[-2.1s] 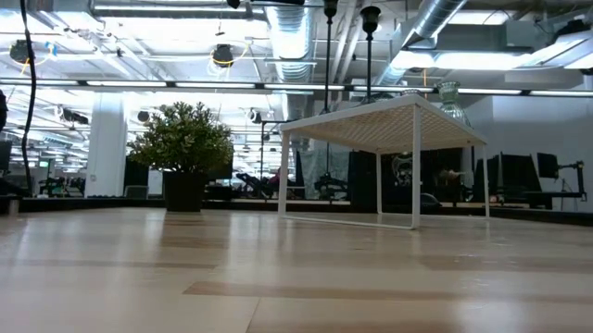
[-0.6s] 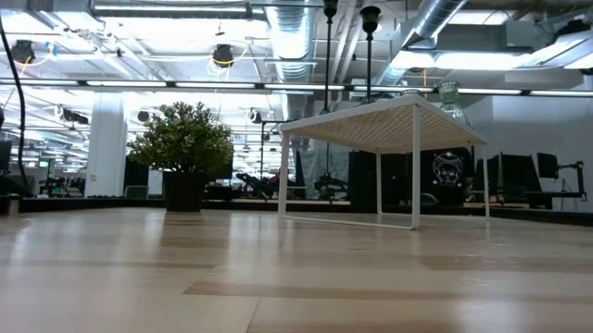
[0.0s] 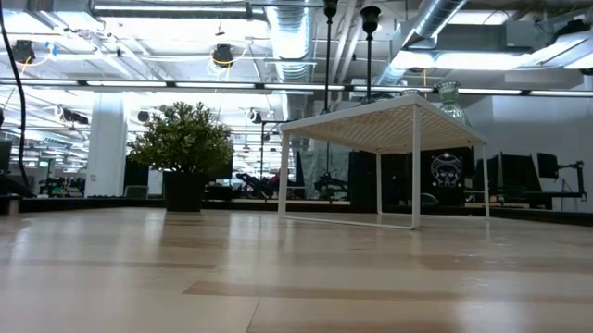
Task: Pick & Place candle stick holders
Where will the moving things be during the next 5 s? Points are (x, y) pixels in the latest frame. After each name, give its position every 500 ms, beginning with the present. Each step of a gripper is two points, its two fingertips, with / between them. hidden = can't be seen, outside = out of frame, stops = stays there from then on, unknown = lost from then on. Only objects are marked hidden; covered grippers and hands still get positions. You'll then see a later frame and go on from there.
black candlestick holder: hidden hidden hidden hidden hidden hidden hidden hidden hidden (431, 24) (418, 38)
robot's right gripper: outside outside outside outside outside outside outside (553, 24)/(554, 25) outside (417, 0)/(417, 0) (405, 15)/(405, 15)

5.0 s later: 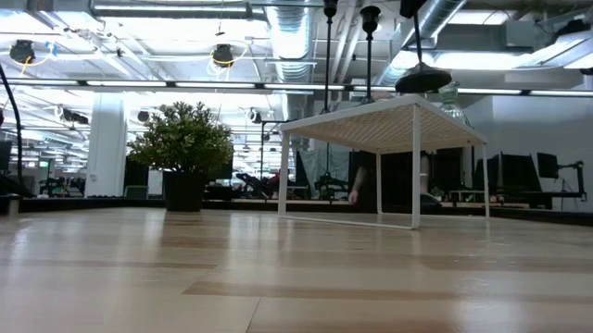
black candlestick holder: (418, 38) (413, 42) (403, 49) (398, 49) (395, 48) (405, 43) (423, 34) (416, 43) (410, 49) (401, 47) (397, 45)
robot's right gripper: (405, 15)/(405, 15) (399, 21)/(399, 21) (388, 32)/(388, 33) (382, 36)/(382, 36) (379, 38)/(379, 39) (398, 9)/(398, 9) outside (404, 22)/(404, 23) (398, 33)/(399, 34) (388, 39)/(389, 39) (385, 39)/(386, 39)

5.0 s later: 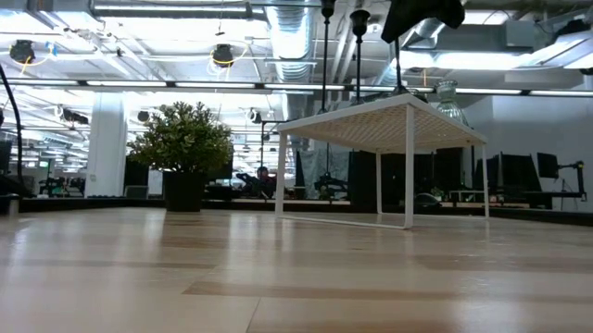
robot's right gripper: (385, 39)/(386, 39) (382, 40)/(382, 40) (382, 39)/(385, 42) (380, 34)/(391, 45) (388, 4)/(400, 25) outside/(417, 0) outside outside outside outside (505, 7)/(505, 7)

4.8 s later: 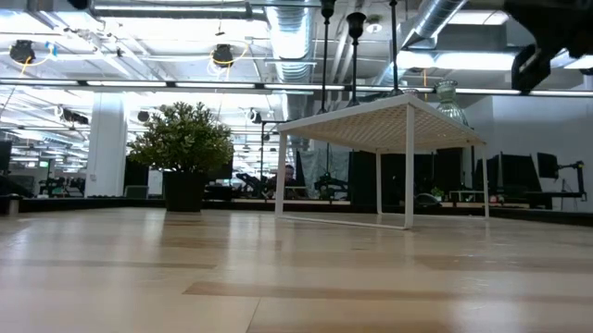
robot's left gripper: outside outside (127, 49)/(126, 48) (107, 51)/(106, 50) (88, 35)/(87, 34) (101, 48)/(98, 46) (101, 59)/(99, 57) (101, 41)/(99, 40) (103, 26)/(101, 24) (103, 33)/(102, 31) (104, 48)/(102, 46)
robot's right gripper: outside (503, 50)/(503, 50) (498, 59)/(498, 59) stops

